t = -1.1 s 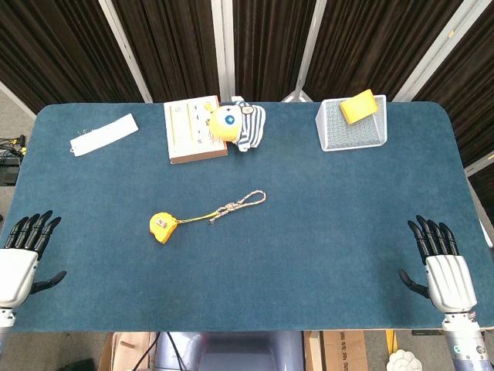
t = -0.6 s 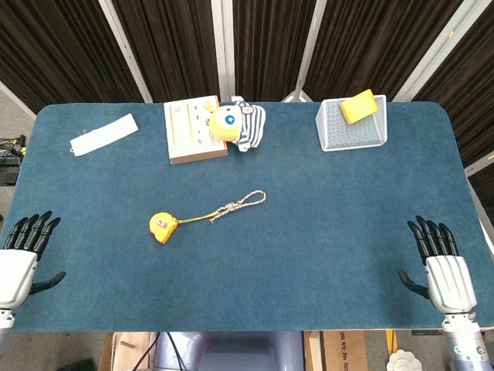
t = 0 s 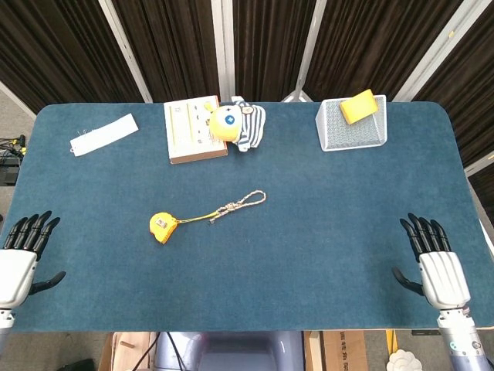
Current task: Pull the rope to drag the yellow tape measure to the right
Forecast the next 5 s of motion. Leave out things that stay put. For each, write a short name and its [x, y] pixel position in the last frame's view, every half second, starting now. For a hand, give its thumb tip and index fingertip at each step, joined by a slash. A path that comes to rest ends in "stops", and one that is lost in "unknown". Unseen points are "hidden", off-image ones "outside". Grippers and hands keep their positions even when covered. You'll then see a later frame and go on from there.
yellow tape measure: [163, 227] [163, 227] [163, 227] [163, 227] [163, 227] [163, 227] [163, 227] [163, 227] [163, 227] [181, 225] [212, 221]
braided rope loop: [239, 205] [239, 205] [239, 205] [239, 205] [239, 205] [239, 205] [238, 205] [237, 206] [237, 205] [257, 203] [288, 201]
right robot hand: [393, 269]/[401, 220] [356, 240]/[352, 206] [297, 216]/[290, 196] [272, 212]/[268, 197] [266, 209]/[261, 196] [261, 209]/[259, 199] [258, 208]/[256, 200] [256, 208]/[255, 200] [258, 205]/[257, 199] [278, 203]/[279, 196] [310, 201]/[311, 194]

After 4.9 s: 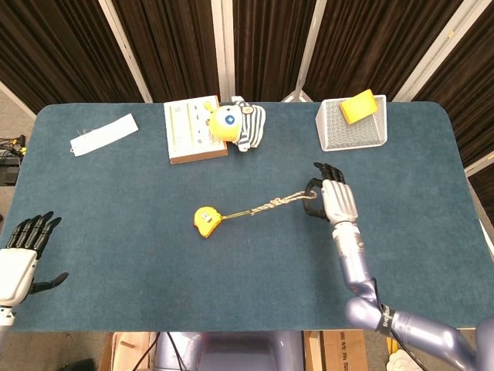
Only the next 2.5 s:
yellow tape measure: [208, 221] [244, 219] [290, 216] [333, 213] [356, 212] [359, 212]
braided rope loop: [283, 201] [320, 200] [367, 196] [411, 189] [431, 185] [426, 192]
right robot hand: [305, 201]/[306, 194] [342, 200]/[344, 193] [390, 196]/[393, 189] [432, 189]/[437, 181] [449, 187]/[457, 173] [436, 193]/[456, 162]

